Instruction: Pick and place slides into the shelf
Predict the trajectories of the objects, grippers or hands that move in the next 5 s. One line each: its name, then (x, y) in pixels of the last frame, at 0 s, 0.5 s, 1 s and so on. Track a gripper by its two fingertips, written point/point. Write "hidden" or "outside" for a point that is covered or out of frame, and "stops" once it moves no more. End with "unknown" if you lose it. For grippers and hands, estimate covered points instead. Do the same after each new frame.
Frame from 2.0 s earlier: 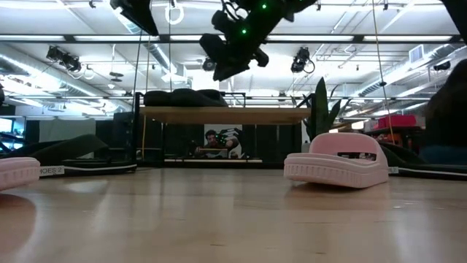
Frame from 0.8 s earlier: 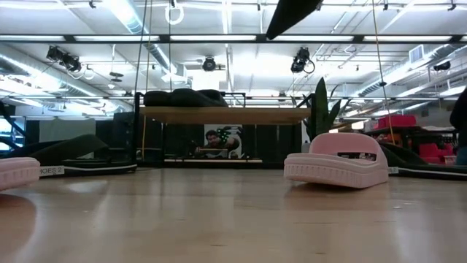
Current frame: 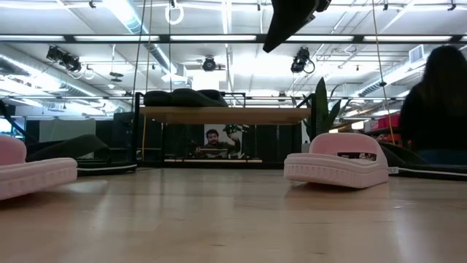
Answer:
pink slide sandal: (22, 169) (22, 169) (22, 169) (22, 169) (42, 160) (77, 118) (113, 68) (199, 29) (256, 43) (248, 75) (246, 91)
robot's left gripper: outside outside outside outside (1, 103)/outside (98, 115)/(97, 116) (146, 50)/(146, 50) (213, 7)/(213, 7) (253, 32)/(253, 32) (250, 66)/(250, 66) (246, 85)/(246, 86)
robot's right gripper: (266, 49)/(267, 49) (267, 51)/(267, 51) (267, 51)/(267, 51) (267, 51)/(267, 51) (267, 51)/(267, 51) (267, 51)/(267, 51) (267, 51)/(267, 51) (301, 42)/(301, 42) (365, 4)/(365, 4) (370, 16)/(371, 16) (368, 17)/(368, 17)

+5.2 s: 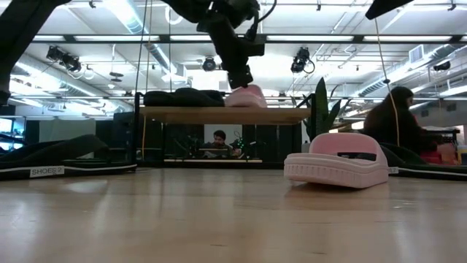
pink slide sandal: (338, 162) (338, 162) (338, 162) (338, 162) (338, 162) (338, 162) (339, 161) (345, 151) (342, 102) (310, 50) (279, 53)
robot's left gripper: (245, 86)/(245, 86) (237, 90)/(239, 95) (252, 22)/(254, 31) (231, 13)/(232, 11) (180, 92)/(176, 92) (172, 94)/(163, 92) (167, 93)/(159, 91) (154, 95)/(147, 93) (139, 89)/(130, 85) (153, 6)/outside outside
robot's right gripper: (367, 16)/(368, 17) (360, 17)/(361, 18) (353, 46)/(353, 46) (319, 52)/(320, 54) (357, 98)/(361, 98) (335, 133)/(341, 129) (340, 140)/(343, 133) (340, 140)/(341, 138) (356, 124)/(357, 124) (299, 23)/(299, 23) (272, 36)/(272, 36)

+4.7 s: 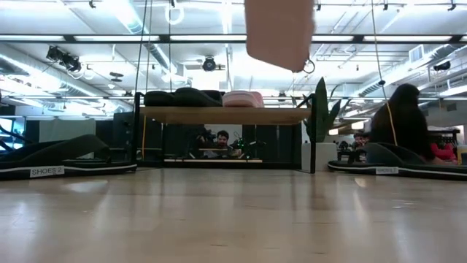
pink slide sandal: (243, 99) (243, 99) (243, 99) (243, 99) (244, 99) (244, 99) (244, 99) (244, 99) (244, 99) (236, 99) (229, 99)
pink slide sandal: (279, 28) (279, 70) (286, 85) (287, 92) (284, 94) (282, 95) (282, 95) (282, 96) (282, 98) (275, 97) (269, 98)
wooden shelf with black frame: (225, 124) (225, 124) (225, 124) (225, 124) (226, 124) (226, 124) (226, 124) (226, 124) (226, 124) (219, 124) (212, 124)
robot's right gripper: (277, 5)/(277, 5) (276, 51)/(276, 51) (284, 73)/(284, 73) (274, 80)/(274, 80) (273, 87)/(272, 86) (273, 81)/(272, 76) (268, 74)/(270, 73) (282, 97)/(282, 97) (284, 109)/(284, 109) (265, 111)/(265, 111) (259, 109)/(259, 109)

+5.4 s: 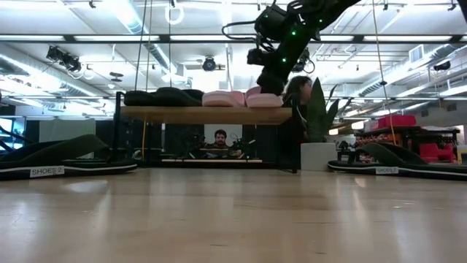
pink slide sandal: (223, 99) (222, 99) (225, 99) (226, 99) (220, 99) (213, 98) (215, 97) (213, 97) (208, 97) (205, 97) (197, 96)
pink slide sandal: (263, 98) (262, 97) (265, 96) (266, 96) (261, 96) (256, 93) (257, 93) (256, 94) (251, 95) (248, 95) (242, 94)
wooden shelf with black frame: (207, 124) (206, 124) (208, 124) (209, 124) (204, 124) (198, 123) (198, 122) (197, 122) (192, 122) (190, 122) (182, 122)
robot's right gripper: (261, 110)/(261, 110) (255, 106)/(255, 106) (259, 96)/(259, 96) (273, 58)/(273, 58) (276, 104)/(276, 104) (267, 113)/(267, 113) (271, 104)/(271, 104) (272, 92)/(272, 92) (265, 107)/(265, 107) (263, 108)/(263, 108) (255, 98)/(255, 98)

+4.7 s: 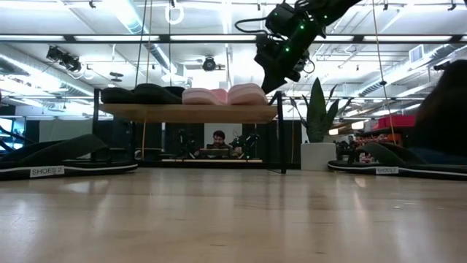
pink slide sandal: (204, 97) (193, 95) stops
wooden shelf with black frame: (189, 122) (177, 121) stops
robot's left gripper: outside outside outside (130, 19)/(121, 7) (121, 49)/(112, 36) (131, 102)/(128, 90) (138, 103)/(138, 93) (94, 137)/(94, 132) (15, 144)/(15, 143) (55, 135)/(55, 134) (77, 128)/(77, 127)
robot's right gripper: (262, 107)/(262, 107) (257, 103)/(257, 103) (261, 85)/(261, 85) (315, 43)/(315, 43) (365, 106)/(365, 106) (336, 117)/(338, 118) (331, 110)/(333, 111) (332, 110)/(333, 111) (333, 111)/(332, 110) (329, 108)/(329, 108) (329, 108)/(329, 108)

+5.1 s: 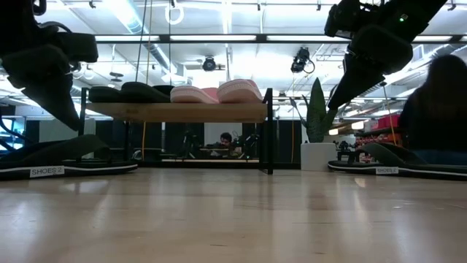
black flip-flop with white stripe: (58, 159) (58, 159) (57, 161) (77, 162) (91, 162) (102, 163) (109, 161) stops
robot's left gripper: (78, 128)/(78, 128) (78, 135)/(80, 135) (90, 148)/(93, 150) (139, 140)/(140, 140) (135, 146)/(141, 147) (129, 156)/(137, 155) (149, 137)/(150, 136) (145, 140)/(147, 140) (143, 140)/(149, 140) (144, 119)/(146, 119) (66, 140)/(66, 140)

